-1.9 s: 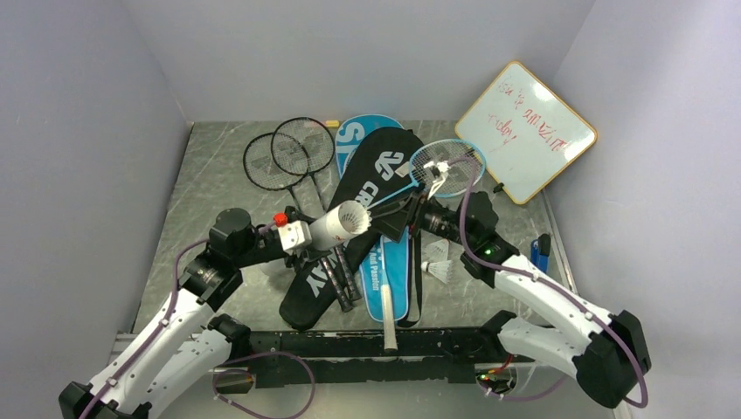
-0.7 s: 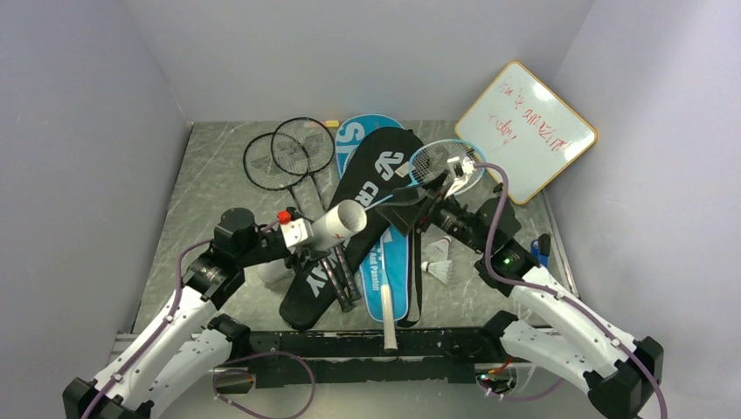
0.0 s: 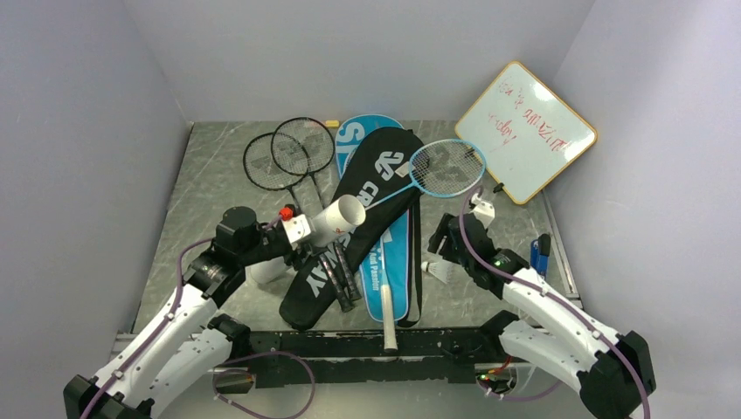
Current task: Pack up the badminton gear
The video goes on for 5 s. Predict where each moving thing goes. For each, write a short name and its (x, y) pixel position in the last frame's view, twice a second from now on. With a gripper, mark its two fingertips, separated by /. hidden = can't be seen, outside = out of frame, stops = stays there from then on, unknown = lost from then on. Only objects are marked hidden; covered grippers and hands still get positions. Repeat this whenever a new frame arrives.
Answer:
white shuttlecock: (438, 270) (438, 270) (442, 264) (422, 240) (398, 223) (377, 209) (372, 210) (367, 211) (363, 212) stops
robot's right gripper: (432, 239)/(454, 247) (437, 259)/(452, 267) (443, 262)/(443, 262) (431, 217)/(431, 217) (395, 205)/(395, 205) (386, 207)/(386, 207) (378, 208)/(378, 208) (363, 215)/(363, 215) (354, 217)/(359, 212) (371, 210)/(379, 204) (370, 220)/(380, 214)

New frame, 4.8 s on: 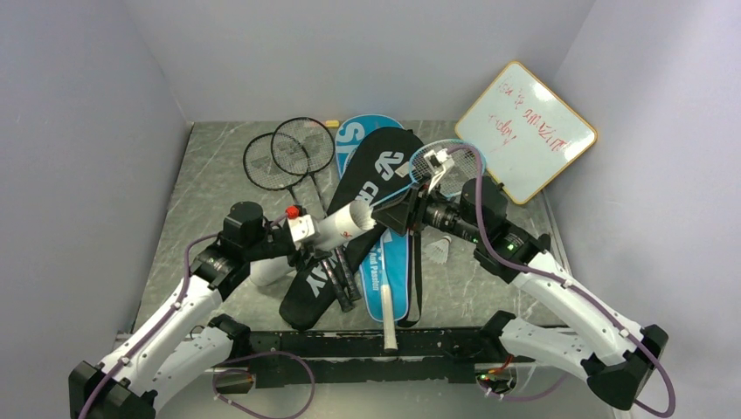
white shuttlecock: (438, 249) (438, 249) (438, 249) (438, 249) hidden hidden hidden (433, 240) (409, 231) (382, 232) (366, 238)
robot's right gripper: (372, 214)/(382, 207) (368, 221)/(377, 213) (396, 210)/(417, 208) (426, 233)/(452, 236) (430, 242)/(456, 245) (434, 246)/(454, 250) (445, 248)/(448, 249) (444, 238)/(444, 238) (421, 215)/(421, 215) (397, 234)/(397, 234) (382, 239)/(383, 238)

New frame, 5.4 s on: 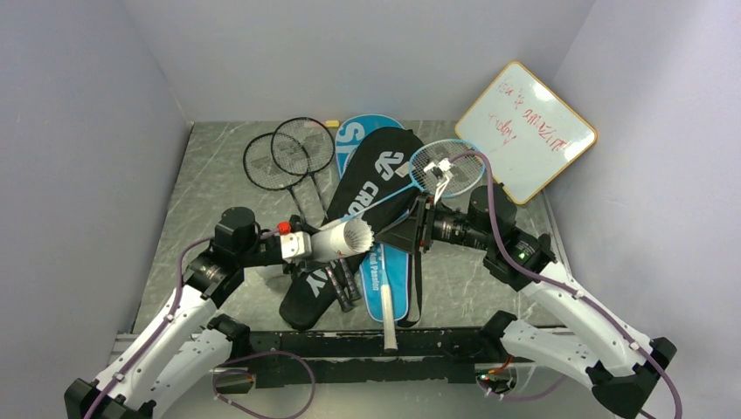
white shuttlecock tube: (316, 247) (315, 247) (314, 247) (312, 243) (313, 241) (313, 242) (315, 244) (314, 246) (315, 245) (311, 232) (285, 216)
white shuttlecock: (355, 236) (355, 236) (355, 233) (370, 222) (377, 218) (367, 219) (361, 222) hidden hidden hidden hidden
robot's left gripper: (327, 236)/(330, 263) (326, 238)/(330, 264) (324, 236)/(329, 262) (322, 228)/(330, 253) (324, 229)/(331, 254) (326, 231)/(332, 256) (328, 233)/(333, 259) (329, 236)/(333, 261) (329, 236)/(333, 261) (317, 218)/(329, 241) (270, 191)/(294, 199)
robot's right gripper: (376, 236)/(381, 232) (368, 236)/(375, 231) (369, 230)/(382, 225) (391, 221)/(409, 217) (384, 219)/(399, 213) (365, 217)/(379, 211) (359, 220)/(372, 214) (347, 229)/(364, 222) (359, 214)/(381, 203) (370, 211)/(394, 200) (368, 214)/(392, 204)

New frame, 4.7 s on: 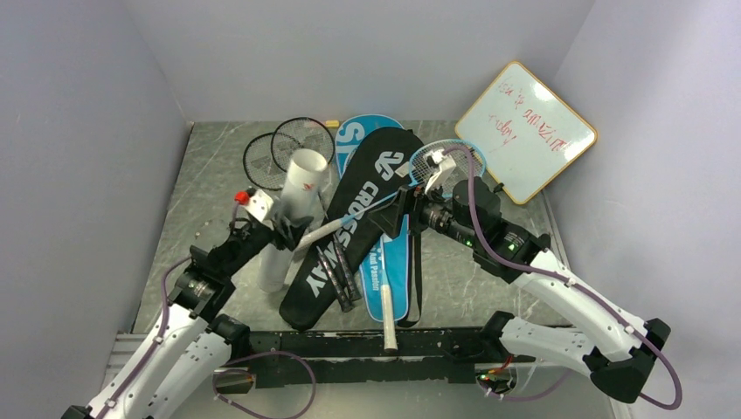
white shuttlecock tube: (293, 216) (277, 215) (266, 216) (262, 224) (263, 226) (270, 220) (278, 212) (288, 206) (303, 213) (316, 220) (318, 223)
robot's left gripper: (292, 200)/(312, 216) (267, 193)/(291, 199) (263, 200)/(286, 206) (249, 200)/(284, 207) (243, 201)/(280, 214) (254, 200)/(282, 213) (274, 196)/(298, 214) (291, 181)/(311, 207) (322, 194)/(335, 221) (326, 197)/(337, 226) (328, 202)/(338, 230)
robot's right gripper: (370, 214)/(394, 204) (368, 215)/(391, 204) (365, 217)/(388, 206) (365, 218)/(387, 207) (364, 220)/(386, 208) (364, 220)/(386, 208) (377, 218)/(405, 213) (441, 223)/(468, 231) (465, 230)/(483, 238) (466, 232)/(474, 236) (466, 236)/(471, 239)

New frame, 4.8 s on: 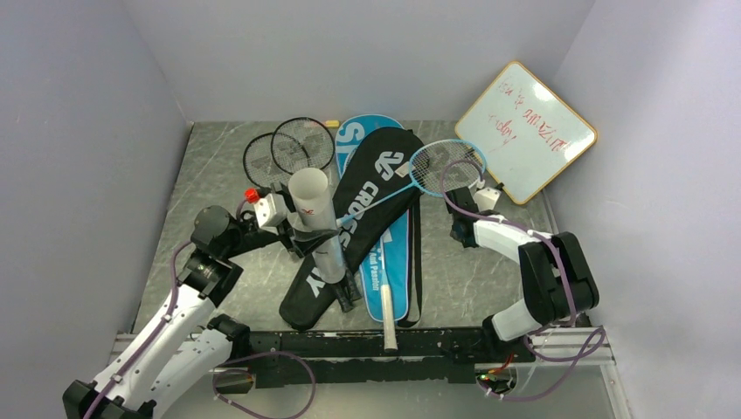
clear plastic tube lid: hidden hidden hidden (377, 166) (370, 168) (365, 174) (353, 183) (348, 188) (343, 194) stops
robot's left gripper: (328, 201)/(338, 230) (329, 202)/(339, 231) (337, 198)/(346, 226) (332, 207)/(341, 236) (316, 192)/(329, 219) (323, 208)/(333, 235) (329, 211)/(338, 239) stops
robot's right gripper: (465, 235)/(472, 238) (468, 236)/(468, 236) (421, 189)/(422, 189) (372, 174)/(372, 174) (368, 175)/(369, 175) (365, 183)/(365, 183) (353, 189)/(353, 188) (350, 193)/(350, 192) (348, 197)/(348, 197) (342, 201)/(343, 200) (338, 204)/(341, 199)

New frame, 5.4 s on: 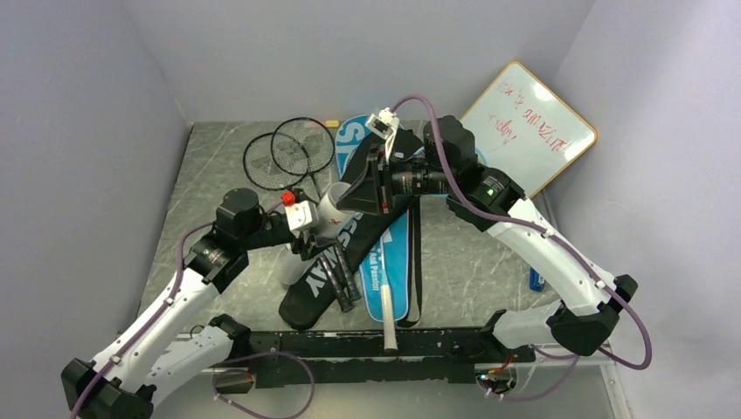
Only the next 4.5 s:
white shuttlecock tube: (317, 230) (317, 232) (316, 234) (317, 236) (319, 237) (320, 237) (320, 237) (319, 237) (316, 229) (291, 224)
robot's left gripper: (332, 212)/(339, 240) (332, 213)/(339, 240) (332, 215)/(340, 243) (332, 217)/(340, 245) (332, 220)/(339, 248) (332, 219)/(339, 248) (332, 220)/(339, 248) (332, 219)/(339, 248) (331, 217)/(339, 244) (290, 178)/(314, 190)
robot's right gripper: (337, 205)/(339, 201) (335, 206)/(337, 202) (332, 206)/(333, 202) (332, 209)/(333, 205) (332, 203)/(334, 198) (342, 185)/(342, 184) (340, 200)/(340, 200) (350, 199)/(350, 199) (361, 200)/(362, 199) (385, 211)/(385, 211)

